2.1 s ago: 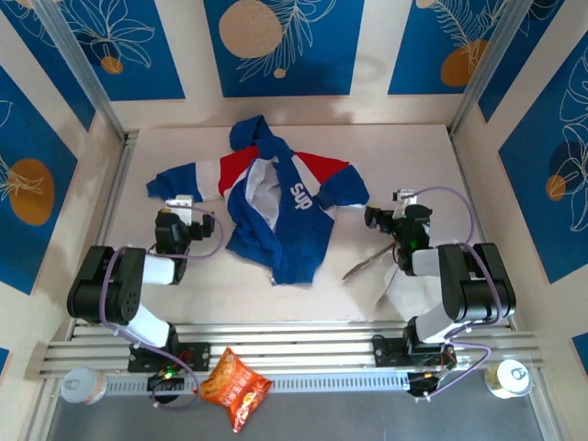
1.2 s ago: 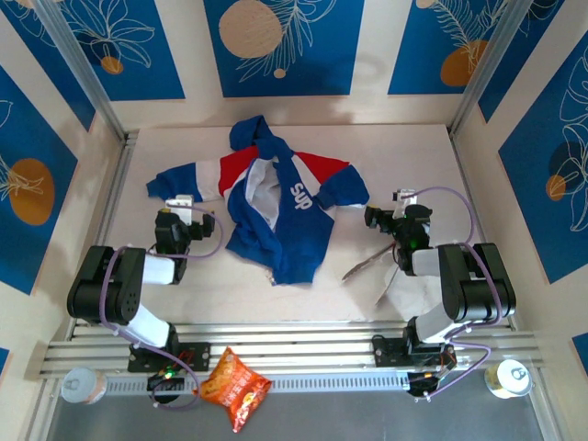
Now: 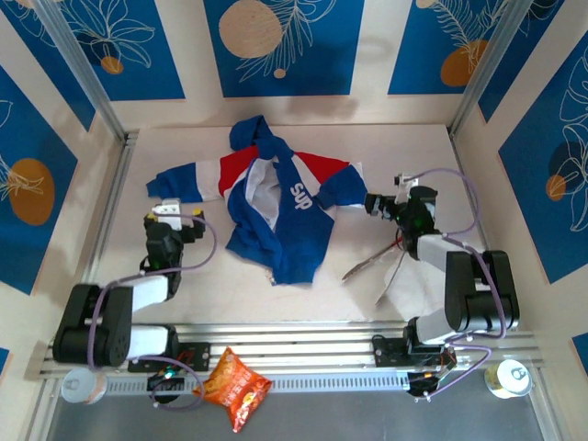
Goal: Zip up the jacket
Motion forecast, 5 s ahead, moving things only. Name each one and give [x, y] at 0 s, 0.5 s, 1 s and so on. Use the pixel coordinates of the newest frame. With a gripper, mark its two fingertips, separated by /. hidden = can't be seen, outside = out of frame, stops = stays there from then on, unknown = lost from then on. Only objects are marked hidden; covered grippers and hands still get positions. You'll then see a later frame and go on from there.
robot's left gripper: [161, 212]/[194, 210] [154, 216]/[183, 208] [204, 249]/[215, 244] [247, 247]/[266, 243] [268, 242]/[279, 238] [229, 242]/[230, 242] [230, 250]/[231, 250] [232, 250]/[233, 249] [258, 254]/[258, 254] [268, 254]/[268, 254] [269, 253]/[269, 253]
robot's right gripper: [372, 195]/[401, 195] [339, 199]/[362, 198] [297, 233]/[304, 233] [294, 231]/[302, 231] [299, 233]/[306, 233] [311, 231]/[319, 231] [286, 232]/[301, 227] [286, 249]/[289, 248] [291, 239]/[291, 239] [281, 227]/[292, 226] [276, 224]/[286, 228]

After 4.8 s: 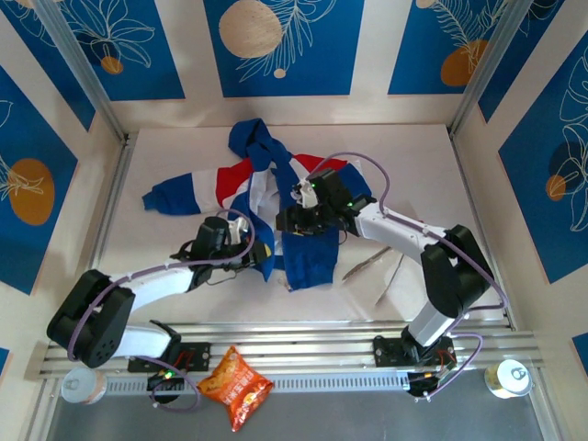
robot's left gripper: [269, 253]/[270, 252] [269, 249]/[269, 249] [266, 247]/[266, 246] [263, 249]/[263, 249] [250, 258]/[261, 254] [249, 258]/[264, 256] [253, 253]/[265, 251] [254, 256]/[268, 257] [261, 267]/[271, 269] [264, 260]/[264, 260] [255, 248]/[256, 248]
robot's right gripper: [276, 226]/[287, 229] [272, 223]/[282, 228] [262, 234]/[272, 239] [261, 232]/[262, 232] [264, 227]/[264, 227] [263, 219]/[263, 219] [265, 220]/[265, 220] [264, 222]/[264, 222] [265, 223]/[265, 223] [264, 223]/[274, 226] [275, 225]/[285, 227]

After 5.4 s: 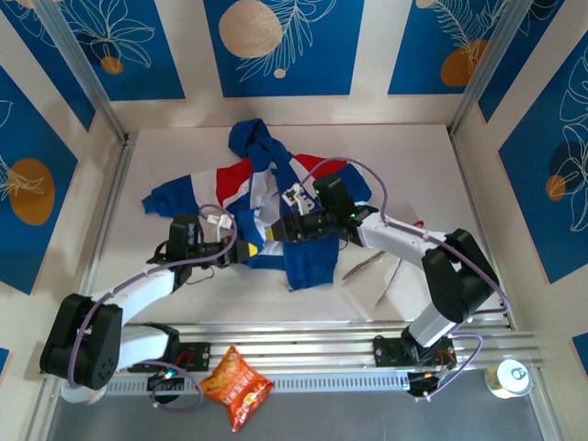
robot's left gripper: [255, 250]/[256, 250] [255, 252]/[256, 252] [254, 253]/[254, 253] [250, 251]/[253, 249] [235, 242]/[245, 239] [246, 245]/[257, 243] [245, 254]/[258, 252] [242, 261]/[255, 258] [238, 258]/[252, 256] [245, 250]/[260, 250] [256, 256]/[267, 257]
robot's right gripper: [268, 235]/[275, 235] [253, 236]/[258, 235] [253, 239]/[253, 239] [255, 234]/[255, 234] [261, 233]/[261, 233] [266, 230]/[267, 230] [270, 233]/[276, 235] [256, 250]/[265, 251] [251, 234]/[252, 234] [262, 228]/[263, 228] [262, 226]/[262, 227]

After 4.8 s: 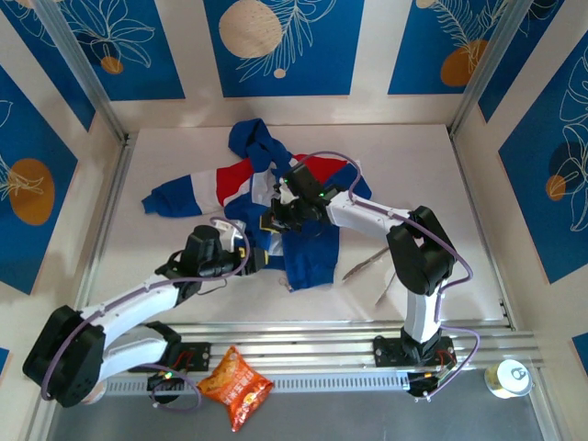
robot's left gripper: [253, 254]/[267, 255] [262, 256]/[262, 256] [258, 251]/[258, 250] [260, 247]/[260, 247] [257, 243]/[257, 243] [256, 245]/[256, 245] [243, 245]/[249, 242] [244, 244]/[250, 241] [244, 240]/[250, 236] [247, 239]/[247, 238] [242, 251]/[242, 251]
robot's right gripper: [262, 227]/[263, 227] [258, 225]/[266, 228] [263, 226]/[273, 231] [252, 226]/[261, 230] [256, 219]/[265, 220] [252, 224]/[255, 224] [254, 225]/[255, 225] [254, 225]/[254, 225] [251, 225]/[251, 225] [249, 229]/[249, 229] [268, 235]/[280, 237]

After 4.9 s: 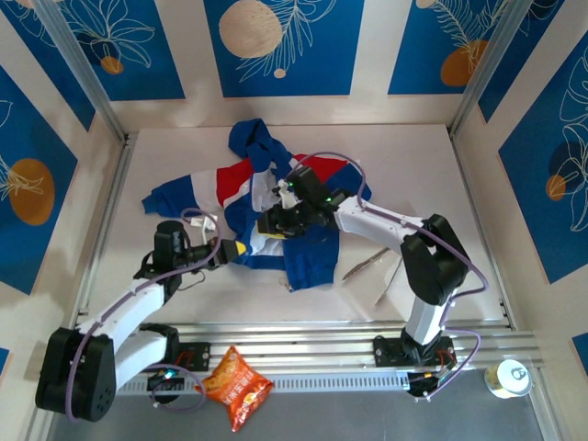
robot's left gripper: [244, 248]/[244, 247] [242, 257]/[242, 257] [240, 259]/[241, 259] [242, 260]/[242, 260] [249, 260]/[250, 260] [259, 255]/[259, 254] [261, 257]/[262, 257] [260, 256]/[260, 256] [258, 258]/[258, 258] [262, 249]/[262, 248] [259, 245]/[259, 245]
robot's right gripper: [258, 231]/[268, 233] [290, 275]/[306, 273] [297, 283]/[307, 281] [302, 275]/[302, 275] [294, 260]/[294, 260] [293, 258]/[294, 257] [290, 279]/[307, 277] [291, 281]/[292, 281] [297, 270]/[297, 270] [298, 259]/[298, 259] [295, 248]/[295, 248]

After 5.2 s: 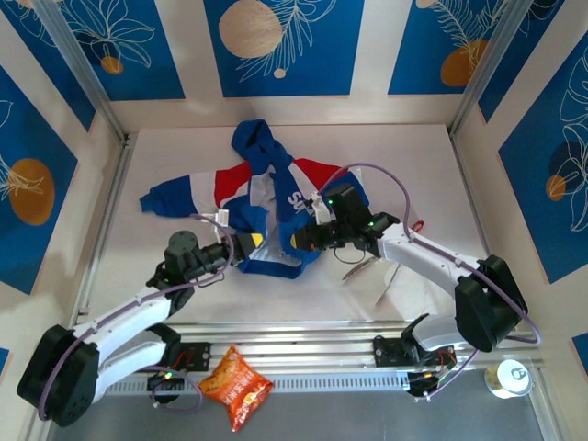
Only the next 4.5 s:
robot's left gripper: [261, 237]/[261, 237] [267, 227]/[267, 227] [267, 235]/[268, 235] [286, 261]/[286, 261] [288, 262]/[288, 262] [288, 266]/[288, 266] [284, 256]/[285, 256] [281, 240]/[281, 240] [271, 235]/[271, 235] [269, 233]/[269, 233]
robot's right gripper: [294, 242]/[294, 242] [290, 234]/[290, 234] [298, 243]/[298, 243] [308, 265]/[311, 265] [299, 271]/[309, 271] [292, 273]/[305, 272] [304, 267]/[305, 267] [300, 249]/[300, 249] [293, 243]/[293, 243] [288, 237]/[288, 237]

